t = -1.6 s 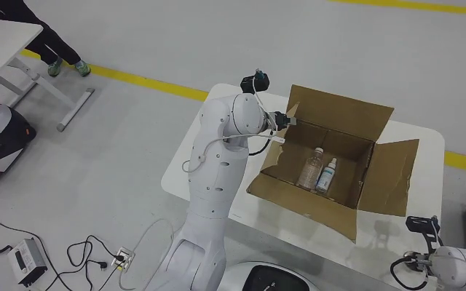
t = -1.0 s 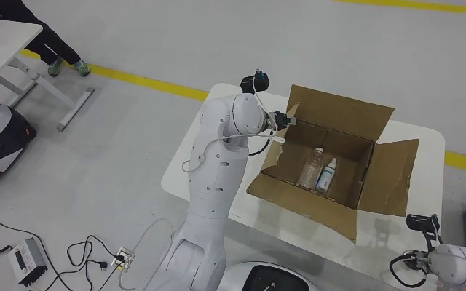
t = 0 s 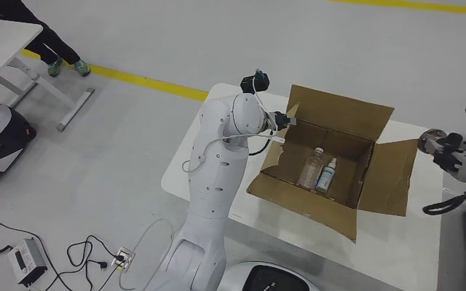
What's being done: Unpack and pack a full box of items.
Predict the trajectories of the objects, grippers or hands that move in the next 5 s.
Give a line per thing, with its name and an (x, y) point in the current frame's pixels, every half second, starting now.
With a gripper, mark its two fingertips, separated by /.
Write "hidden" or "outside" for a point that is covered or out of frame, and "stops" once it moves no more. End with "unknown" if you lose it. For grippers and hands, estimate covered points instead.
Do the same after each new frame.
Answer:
round metal flange: (432, 142) (375, 149) (318, 156) (311, 159) (296, 164) (292, 168) (292, 170) (292, 170) (292, 170) (292, 170) hidden
robot's left gripper: (254, 125)/(299, 122) (253, 125)/(299, 121) (253, 125)/(299, 121) (254, 125)/(299, 122) (253, 125)/(299, 122) (253, 125)/(299, 122) (253, 125)/(299, 122) (253, 125)/(299, 122) (253, 125)/(299, 121) (250, 125)/(281, 126) (288, 143)/(289, 143)
robot's right gripper: (427, 143)/(439, 143) (323, 151)/(331, 151) (314, 156)/(321, 156) (308, 157)/(315, 158) (292, 162)/(298, 164) (281, 161)/(303, 166) (312, 131)/(312, 131) (407, 142)/(407, 142) (452, 188)/(452, 188) (375, 169)/(376, 169) (343, 167)/(344, 167)

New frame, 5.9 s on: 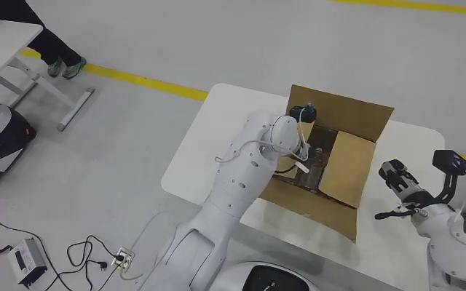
robot's left gripper: (309, 157)/(310, 157) (295, 135)/(296, 135) (296, 153)/(296, 153) (297, 159)/(297, 159) (297, 161)/(297, 161) (278, 149)/(315, 162) (271, 129)/(312, 148) (271, 113)/(314, 138) (275, 106)/(320, 138) (259, 124)/(293, 168) (270, 134)/(298, 185)
robot's right gripper: (382, 162)/(382, 162) (371, 163)/(371, 163) (366, 166)/(366, 166) (364, 167)/(364, 167) (365, 167)/(366, 167) (378, 161)/(378, 161) (379, 154)/(379, 155) (373, 152)/(373, 152) (367, 150)/(367, 150) (367, 145)/(367, 146) (366, 144)/(366, 144)

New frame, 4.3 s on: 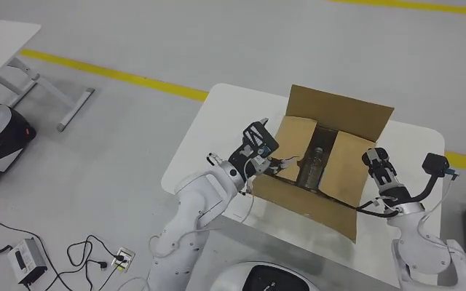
cardboard box: (322, 162) (322, 162) (322, 162) (316, 158) (310, 155) (306, 153) stops
robot's left gripper: (263, 118)/(299, 162) (260, 124)/(295, 169) (251, 150)/(271, 204) (259, 173)/(269, 225) (268, 175)/(276, 204) (284, 196)/(285, 197) (277, 177)/(283, 191) (260, 143)/(285, 183) (252, 141)/(278, 175) (253, 134)/(283, 169) (223, 138)/(249, 161)
robot's right gripper: (368, 148)/(368, 148) (364, 143)/(364, 143) (369, 145)/(369, 146) (379, 145)/(380, 145) (387, 146)/(388, 147) (395, 142)/(395, 143) (393, 145)/(394, 145) (387, 154)/(388, 154) (378, 160)/(378, 160) (380, 158)/(380, 158) (372, 161)/(372, 161)

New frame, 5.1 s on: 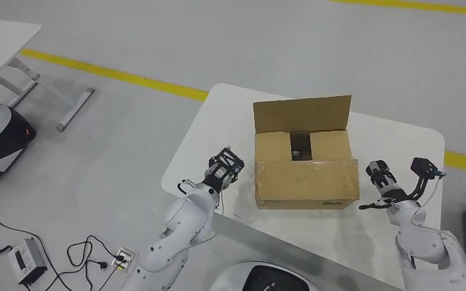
cardboard box: (305, 154) (307, 157) (308, 159) (316, 167) (324, 174) (328, 175) (328, 175) (328, 177) (328, 183) stops
robot's left gripper: (225, 146)/(243, 163) (246, 167)/(246, 167) (258, 173)/(258, 174) (265, 175)/(265, 175) (254, 157)/(273, 188) (243, 144)/(272, 180) (235, 138)/(268, 173) (232, 136)/(266, 172) (234, 139)/(267, 174) (233, 150)/(264, 182) (237, 166)/(262, 199)
robot's right gripper: (370, 161)/(370, 161) (363, 168)/(363, 168) (353, 183)/(354, 183) (356, 199)/(357, 199) (380, 188)/(402, 195) (400, 135)/(427, 141) (342, 99)/(343, 99) (317, 111)/(317, 111) (314, 141)/(314, 141) (306, 169)/(306, 169) (310, 161)/(310, 161)

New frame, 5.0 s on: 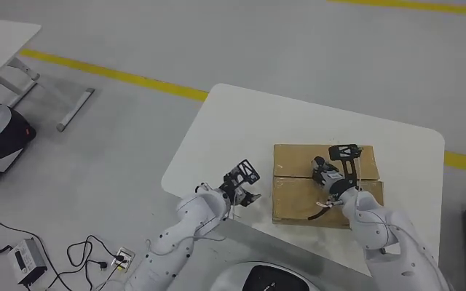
robot's left gripper: (237, 166)/(262, 199) (246, 160)/(266, 194) (252, 154)/(264, 172) (252, 166)/(255, 171) (244, 161)/(257, 194) (239, 161)/(250, 184) (244, 169)/(244, 169) (243, 161)/(244, 163) (247, 155)/(266, 189) (264, 159)/(274, 183) (269, 165)/(269, 165)
robot's right gripper: (310, 161)/(310, 161) (309, 163)/(309, 163) (309, 165)/(309, 165) (309, 166)/(309, 166) (313, 164)/(313, 164) (315, 163)/(315, 163) (313, 163)/(314, 163) (318, 163)/(318, 163) stops

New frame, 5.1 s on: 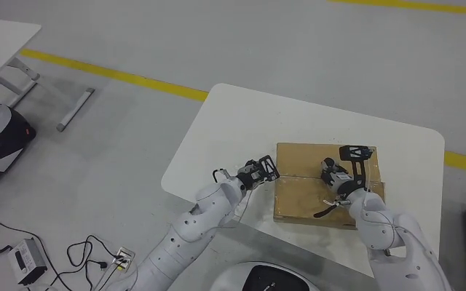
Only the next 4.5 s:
robot's left gripper: (268, 163)/(268, 163) (261, 162)/(261, 162) (264, 157)/(269, 166) (251, 141)/(272, 181) (244, 164)/(262, 201) (256, 159)/(273, 195) (268, 167)/(269, 170) (263, 163)/(264, 164) (255, 144)/(265, 158) (262, 134)/(270, 144)

